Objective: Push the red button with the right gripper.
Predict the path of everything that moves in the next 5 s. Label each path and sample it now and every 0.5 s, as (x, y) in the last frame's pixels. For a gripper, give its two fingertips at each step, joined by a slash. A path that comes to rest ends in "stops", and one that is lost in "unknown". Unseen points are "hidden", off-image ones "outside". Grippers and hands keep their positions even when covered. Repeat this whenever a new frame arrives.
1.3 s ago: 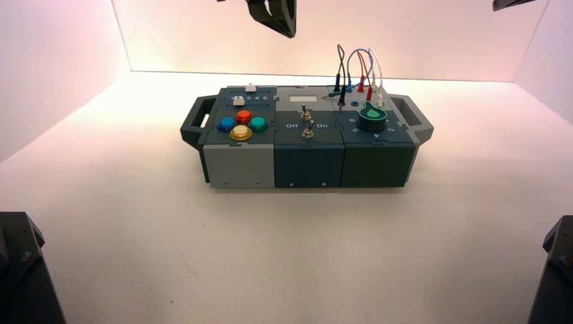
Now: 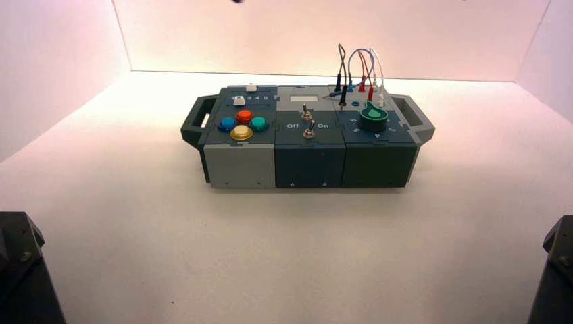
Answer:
robot's left gripper: outside outside (153, 18)/(153, 18) (152, 12)/(152, 12) (146, 20)/(146, 19) (129, 31)/(129, 31) (115, 17)/(115, 17) outside outside stops
robot's right gripper: outside (420, 5)/(420, 5) (378, 26)/(378, 26) (326, 54)/(326, 54) (280, 75)/(280, 74) (253, 83)/(253, 83) (248, 88)/(248, 88) (246, 94)/(246, 94) (246, 101)/(246, 101) (245, 107)/(245, 107) (245, 108)/(245, 107)

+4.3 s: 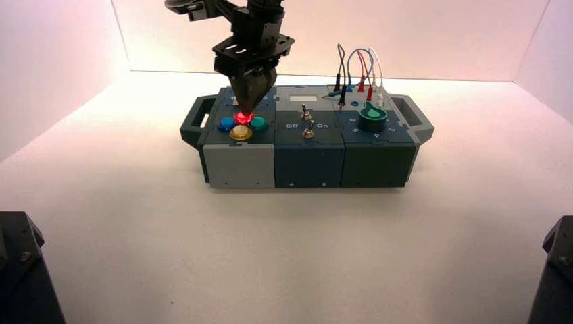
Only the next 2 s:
robot's right gripper: (248, 108)/(248, 108) (245, 107)/(245, 107) (248, 103)/(248, 103) (250, 72)/(250, 71) (257, 70)/(257, 70)

